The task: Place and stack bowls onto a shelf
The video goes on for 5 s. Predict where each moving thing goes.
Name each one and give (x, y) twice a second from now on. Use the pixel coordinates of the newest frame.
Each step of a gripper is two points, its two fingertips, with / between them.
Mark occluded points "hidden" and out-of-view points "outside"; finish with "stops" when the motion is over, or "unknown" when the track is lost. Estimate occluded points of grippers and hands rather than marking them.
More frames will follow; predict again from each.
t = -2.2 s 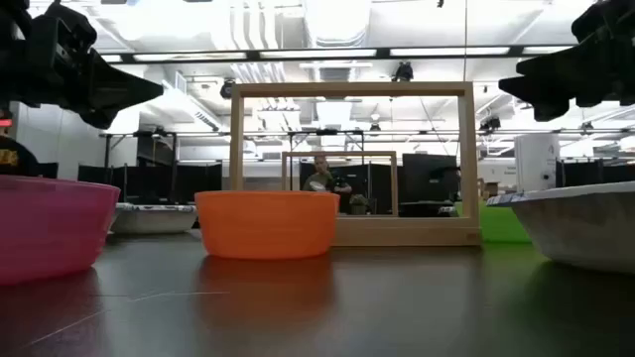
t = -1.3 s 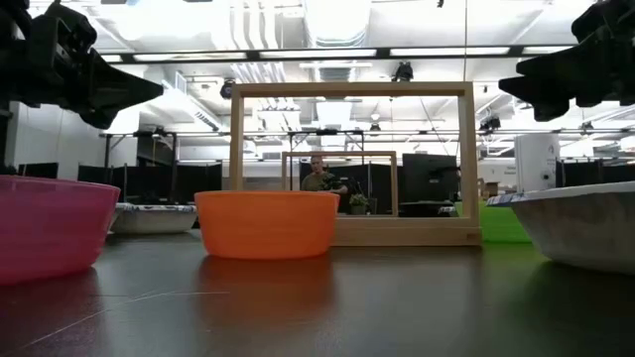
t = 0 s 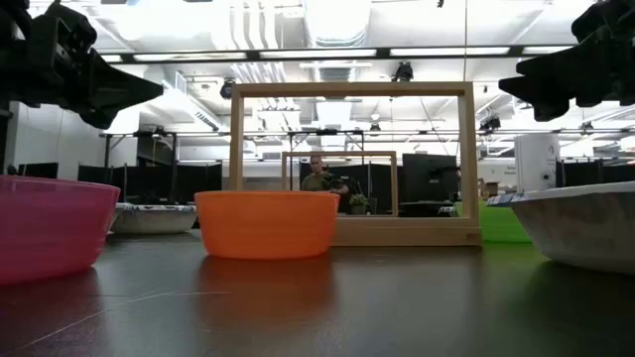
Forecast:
white patterned paper bowl: (479, 219) (479, 219) (479, 219) (479, 219) (479, 219) (479, 219) (479, 219) (479, 219) (466, 212) (405, 183) (367, 191)
left gripper: (163, 88)/(163, 92) (163, 88)/(163, 92) (162, 66)/(162, 70) (158, 41)/(158, 45) (153, 39)/(153, 43) (150, 47)/(150, 51) stops
right gripper: (498, 84)/(516, 67) (498, 83)/(516, 64) (495, 63)/(508, 34) (488, 72)/(481, 49) (474, 122)/(453, 113) (455, 178)/(432, 178) (454, 206)/(438, 209) (452, 208)/(443, 210) (438, 197)/(434, 197) (383, 147)/(379, 147) (353, 150)/(348, 150)

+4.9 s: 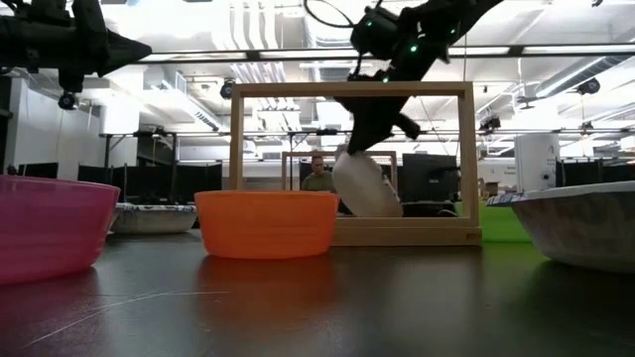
white patterned paper bowl: (368, 188) (364, 199) (360, 211) (357, 217) stops
left gripper: (152, 49)/(152, 52) (155, 53)/(155, 57) (159, 58)/(159, 61) (162, 57)/(162, 61) (166, 47)/(166, 52) (189, 10)/(189, 14) (207, 39)/(205, 42) (186, 106)/(182, 106) (178, 166)/(175, 164) (176, 206)/(173, 203) (178, 211)/(173, 209)
right gripper: (353, 154)/(349, 154) (352, 136)/(345, 133) (351, 119)/(342, 112) (366, 100)/(358, 92) (407, 79)/(405, 74) (405, 76)/(404, 70) (407, 69)/(408, 64) (410, 63)/(411, 56) stops

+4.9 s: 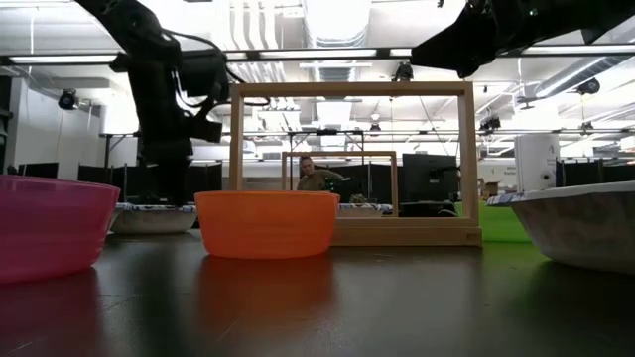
white patterned paper bowl: (152, 219) (155, 217) (190, 179) (268, 138) (313, 138) (325, 164) (334, 185) (336, 192) (340, 197) (345, 204) (349, 210)
left gripper: (179, 209)/(173, 207) (175, 218)/(173, 216) (202, 172)/(201, 168) (276, 124)/(276, 120) (319, 120)/(320, 116) (328, 142)/(330, 138) (325, 141)/(327, 137) (305, 153)/(307, 150) (298, 164)/(300, 161) (303, 161)/(305, 158) (301, 140)/(303, 137)
right gripper: (410, 60)/(411, 53) (410, 60)/(411, 53) (417, 60)/(419, 53) (423, 60)/(425, 53) (424, 60)/(426, 53) (424, 60)/(426, 53) (424, 60)/(426, 53) (424, 62)/(426, 54) (424, 63)/(426, 55) (424, 64)/(426, 56) (428, 75)/(428, 65)

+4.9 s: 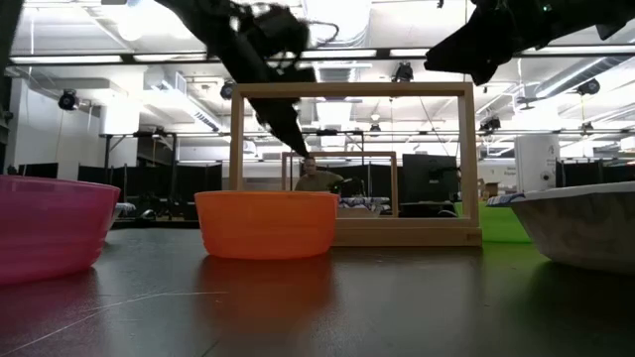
green plastic bowl: (499, 222) (499, 222) (499, 222) (499, 222) (499, 222) (494, 222) (455, 202) (408, 176) (388, 175) (378, 184) (383, 209)
left gripper: (308, 159)/(310, 156) (277, 65)/(279, 61) (268, 40)/(270, 35) (265, 36)/(267, 30) (263, 41)/(265, 36) (262, 43)/(264, 37) (247, 36)/(249, 30) (228, 27)/(230, 22) stops
right gripper: (425, 65)/(427, 57) (440, 111)/(432, 99) (469, 152)/(460, 144) (487, 190)/(478, 186) (482, 204)/(473, 200) (480, 207)/(474, 204) (454, 189)/(450, 187) (423, 167)/(420, 164) (409, 165)/(405, 162) (403, 168)/(399, 164) (415, 172)/(410, 166)

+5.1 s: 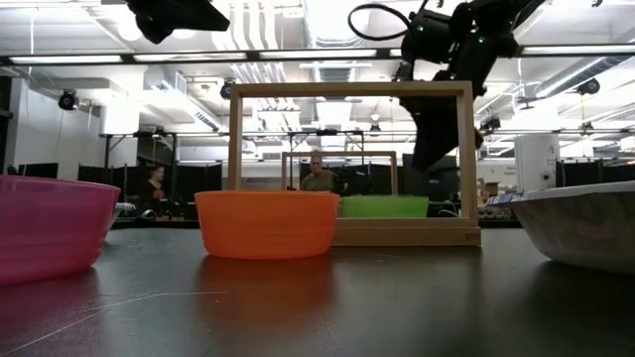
green plastic bowl: (384, 214) (372, 214) (359, 214) stops
white patterned paper bowl: (72, 222) (72, 222) (72, 222) (72, 222) (72, 222) (72, 222) (72, 222) (72, 222) (105, 183) (204, 89) (261, 109)
left gripper: (228, 29)/(230, 23) (227, 27)/(229, 21) (227, 25)/(229, 20) (218, 39)/(220, 34) (148, 103)/(151, 99) (77, 174)/(86, 172) (71, 206)/(82, 201) (76, 216)/(80, 213) (104, 172)/(106, 169) (200, 69)/(202, 65) (249, 89)/(251, 85)
right gripper: (418, 173)/(412, 167) (412, 178)/(407, 173) (407, 184)/(403, 179) (416, 144)/(411, 139) (429, 107)/(424, 103) stops

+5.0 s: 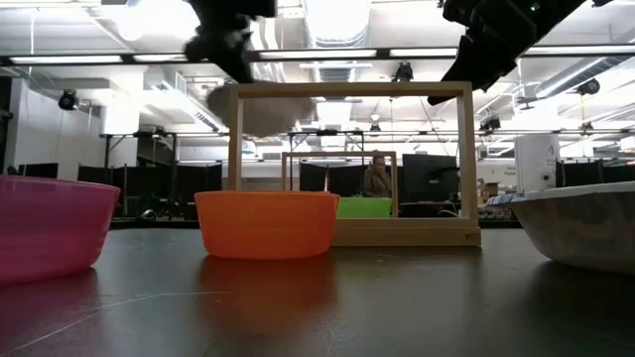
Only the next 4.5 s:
white patterned paper bowl: (261, 109) (319, 134) (324, 163) (330, 181) (332, 188) (332, 192) (336, 196) (343, 203) stops
left gripper: (249, 89)/(251, 85) (304, 115)/(306, 111) (312, 146)/(315, 142) (319, 165)/(322, 161) (309, 169)/(312, 165) (296, 170)/(299, 166) (302, 178)/(305, 176) (311, 188)/(314, 184) (297, 165)/(300, 161) (292, 166)/(295, 162)
right gripper: (432, 105)/(428, 100) (432, 105)/(428, 100) (431, 105)/(427, 100) (431, 105)/(427, 100) (430, 104)/(426, 99) (430, 103)/(426, 98) (428, 101)/(424, 97) (427, 100)/(423, 96) (418, 90)/(416, 86) (414, 86)/(412, 82)

